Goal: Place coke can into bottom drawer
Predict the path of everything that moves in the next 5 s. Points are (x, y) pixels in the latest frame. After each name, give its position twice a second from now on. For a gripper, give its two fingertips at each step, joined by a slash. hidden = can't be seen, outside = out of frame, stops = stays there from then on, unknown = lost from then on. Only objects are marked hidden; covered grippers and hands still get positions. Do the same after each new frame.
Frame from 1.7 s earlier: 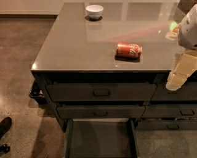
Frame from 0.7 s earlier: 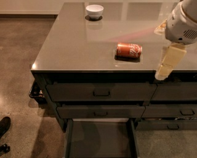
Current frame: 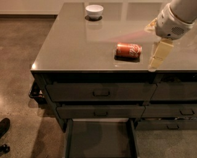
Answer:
robot gripper with yellow fingers: (151, 70)/(145, 29) (150, 66)/(145, 27) (147, 61)/(144, 23) (143, 58)/(143, 22) (137, 59)/(138, 26) (136, 58)/(136, 26) (134, 59)/(134, 28) (132, 60)/(132, 31) (130, 62)/(130, 35) (128, 58)/(128, 41) (127, 55)/(128, 42)

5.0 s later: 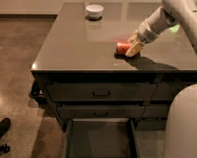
red coke can: (128, 49) (127, 53) (127, 57) (129, 60) (130, 60) (130, 64) (121, 81) (111, 94) (110, 105) (108, 116) (109, 117)
robot gripper with yellow fingers: (127, 55)/(128, 42) (127, 60)/(126, 46) (129, 64)/(127, 49) (131, 67)/(128, 52) (133, 68)/(129, 52) (133, 72)/(129, 55) (123, 89)/(120, 72) (114, 102)/(111, 85) (112, 113)/(109, 96) (109, 124)/(107, 108) (109, 126)/(108, 110)

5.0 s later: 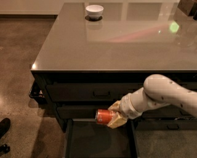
red coke can: (109, 117) (111, 133) (111, 137) (109, 135) (105, 134) (101, 134) (100, 135) (98, 138) (96, 141) (96, 143) (96, 143)
robot gripper with yellow fingers: (109, 126)/(108, 110) (111, 141)/(112, 126) (111, 145)/(112, 130) (110, 143)/(111, 129) (105, 141)/(107, 127) (101, 141)/(103, 127) (100, 142)/(102, 129) (98, 144)/(100, 132) (96, 147)/(99, 135) (95, 149)/(99, 137) (95, 149)/(99, 138)

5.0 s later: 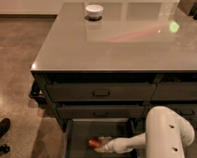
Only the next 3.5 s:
red coke can: (96, 143) (98, 142) (100, 140) (101, 138) (103, 135) stops
robot gripper with yellow fingers: (95, 149)/(99, 138) (97, 148)/(102, 138) (98, 145)/(104, 136) (99, 143)/(106, 135) (100, 141)/(107, 133) stops

